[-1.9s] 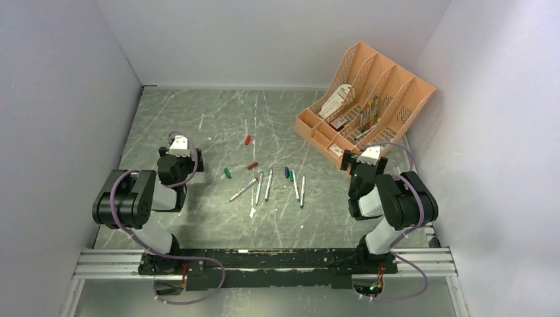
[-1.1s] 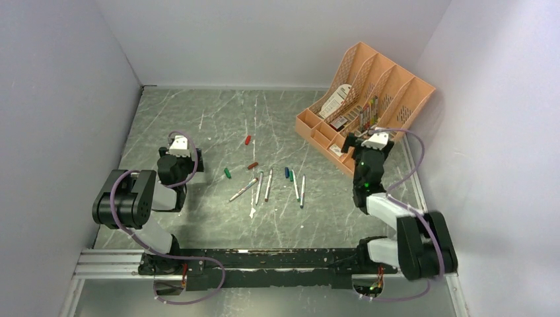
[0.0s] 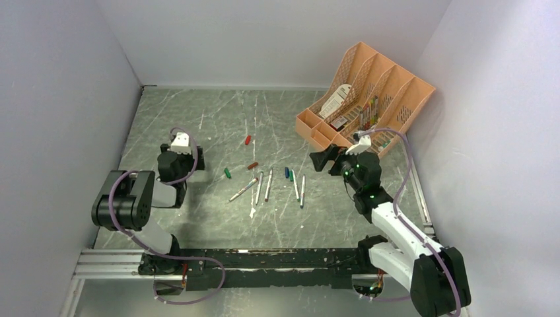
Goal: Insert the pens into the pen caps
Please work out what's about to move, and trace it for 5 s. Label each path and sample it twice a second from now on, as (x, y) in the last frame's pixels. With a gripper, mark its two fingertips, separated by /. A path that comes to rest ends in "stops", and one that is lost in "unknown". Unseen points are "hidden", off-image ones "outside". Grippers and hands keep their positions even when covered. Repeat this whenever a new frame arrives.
white pen with blue tip: (303, 192) (303, 192) (303, 192) (302, 193) (306, 194) (303, 166) (295, 147) (295, 146) (299, 147) (302, 152) (302, 154)
robot's left gripper: (178, 151)/(201, 152) (174, 128)/(198, 129) (186, 121)/(205, 116) (184, 122)/(203, 116) (193, 124)/(209, 120) (238, 130)/(251, 133) (278, 151)/(280, 156) (297, 153)/(297, 157) (306, 158)/(306, 158) (305, 163)/(305, 163) (303, 156)/(303, 166)
robot's right gripper: (311, 153)/(331, 154) (310, 161)/(327, 161) (301, 174)/(316, 172) (302, 185)/(313, 184) (304, 185)/(307, 185) (303, 158)/(304, 158) (296, 137)/(297, 137) (296, 137)/(297, 136) (296, 139)/(305, 135) (306, 137)/(307, 136) (304, 142)/(304, 141)

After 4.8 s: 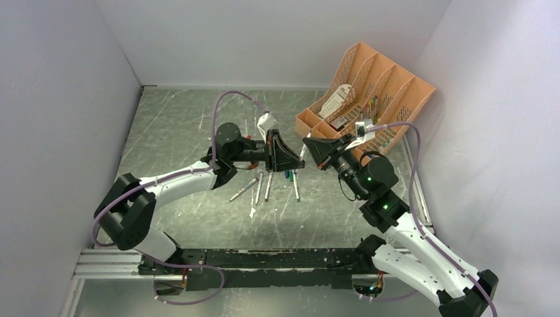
white pen with blue tip: (303, 152) (300, 158) (299, 160) (295, 157) (276, 151) (260, 151) (255, 152) (255, 152) (255, 152) (260, 156) (272, 163)
blue pen cap: (287, 173) (287, 173) (287, 173) (287, 173) (287, 173) (287, 173) (287, 173) (287, 173) (287, 173) hidden (287, 142)
robot's left gripper: (304, 162)/(304, 165) (305, 154)/(304, 164) (310, 163)/(310, 168) (307, 161)/(307, 162) (278, 147)/(279, 147) (264, 145)/(264, 146) (259, 149)/(259, 149) (259, 150)/(259, 150) (259, 151)/(259, 151) (264, 153)/(264, 153) (284, 162)/(284, 162)
robot's right gripper: (306, 138)/(307, 137) (303, 145)/(304, 144) (303, 145)/(304, 145) (299, 148)/(309, 144) (303, 147)/(312, 147) (288, 165)/(294, 164) (281, 164)/(287, 164) (283, 169)/(289, 169) (284, 169)/(287, 169) (286, 168)/(288, 168) (290, 129)/(291, 130)

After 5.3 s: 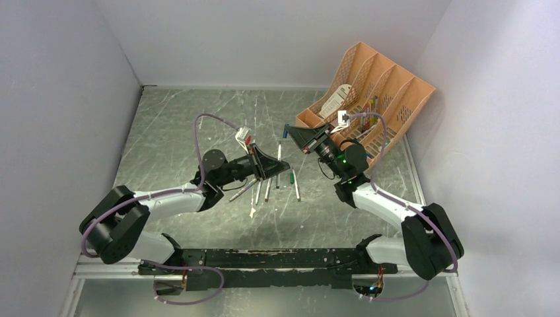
robot's left gripper: (289, 165)/(289, 165) (289, 164)/(290, 165) (290, 164)/(290, 165) (290, 164)/(290, 165) (290, 165)/(290, 165) (290, 164)/(291, 165) (291, 165)/(291, 165) (292, 165)/(293, 165) (292, 165)/(293, 165) (295, 159)/(296, 160) (293, 153)/(294, 154)
robot's right gripper: (287, 126)/(288, 126) (287, 126)/(288, 126) (286, 128)/(287, 128) (286, 131)/(286, 131) (285, 129)/(286, 128) (288, 126)/(289, 126) (287, 127)/(288, 127) (287, 127)/(288, 127) (287, 131)/(288, 131) (288, 134)/(289, 134) (289, 140)/(295, 136)

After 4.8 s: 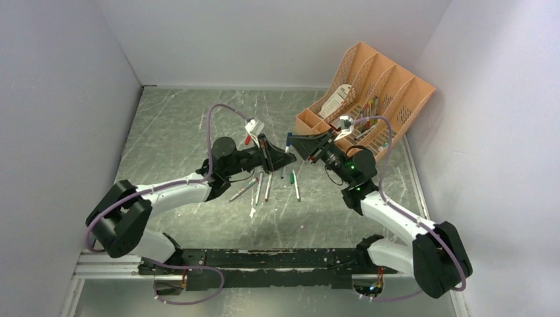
white pen with blue tip: (286, 158) (282, 158) (282, 158) (282, 158) (282, 157) (282, 155) (278, 153) (273, 144) (277, 129) (277, 138) (276, 140)
blue pen cap: (289, 139) (289, 141) (288, 143) (289, 142) (289, 142) (289, 140) (286, 136) (280, 131) hidden hidden hidden
robot's left gripper: (295, 156)/(295, 157) (291, 155)/(291, 156) (290, 156)/(290, 157) (291, 156)/(291, 157) (292, 154)/(292, 155) (292, 152)/(292, 152) (291, 149)/(291, 150) (278, 140)/(278, 140) (282, 132)/(283, 132) (277, 138)/(283, 138) (274, 133)/(283, 133)
robot's right gripper: (289, 137)/(291, 135) (292, 129)/(301, 124) (284, 130)/(292, 128) (285, 134)/(288, 133) (286, 133)/(287, 133) (286, 132)/(287, 131) (287, 128)/(288, 128) (311, 117)/(319, 118) (308, 139)/(316, 140) (307, 142)/(320, 144) (292, 171)/(305, 170)

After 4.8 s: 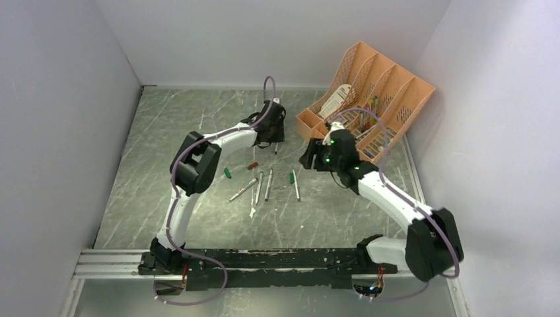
white pen with green tip: (296, 186) (296, 186) (299, 186) (296, 166) (288, 149) (284, 147) (291, 144) (290, 145) (288, 145) (286, 142) (284, 140)
robot's left gripper: (275, 138)/(283, 138) (263, 122)/(272, 122) (255, 134)/(265, 134) (268, 138)/(273, 138) (279, 134)/(282, 140) (289, 139)/(290, 143) (284, 132)/(289, 144) (290, 134)/(291, 135) stops
robot's right gripper: (300, 159)/(314, 160) (294, 186)/(304, 184) (299, 186)/(300, 185) (297, 163)/(298, 163) (287, 150)/(288, 150) (284, 151)/(285, 150) (292, 147)/(293, 147) (287, 149)/(288, 148) (283, 151)/(291, 146) (284, 151)/(285, 150) (282, 149)/(283, 148)

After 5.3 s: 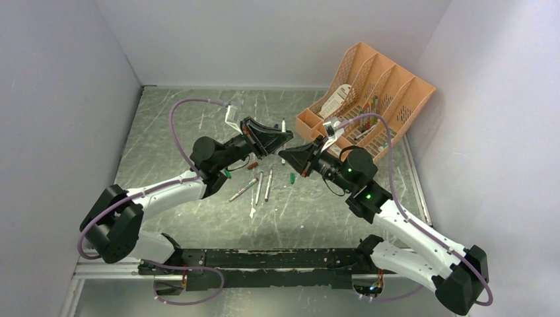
white pen with green tip: (283, 141) (273, 140) (255, 138) (254, 140) (257, 143) (269, 155) (286, 168) (294, 167) stops
green pen cap: (292, 178) (292, 178) (292, 178) (292, 178) hidden hidden (303, 133) (299, 134) (298, 138) stops
robot's left gripper: (292, 134)/(292, 134) (291, 138)/(291, 138) (261, 130)/(261, 130) (260, 134)/(260, 134) (261, 134)/(261, 135) (282, 154)/(282, 154) (295, 162)/(295, 162) (303, 161)/(303, 161) stops
robot's right gripper: (281, 150)/(282, 149) (281, 151)/(288, 146) (288, 170)/(295, 169) (288, 172)/(295, 171) (290, 175)/(292, 174) (295, 149)/(296, 148) (305, 125)/(306, 125) (301, 129)/(302, 128) stops

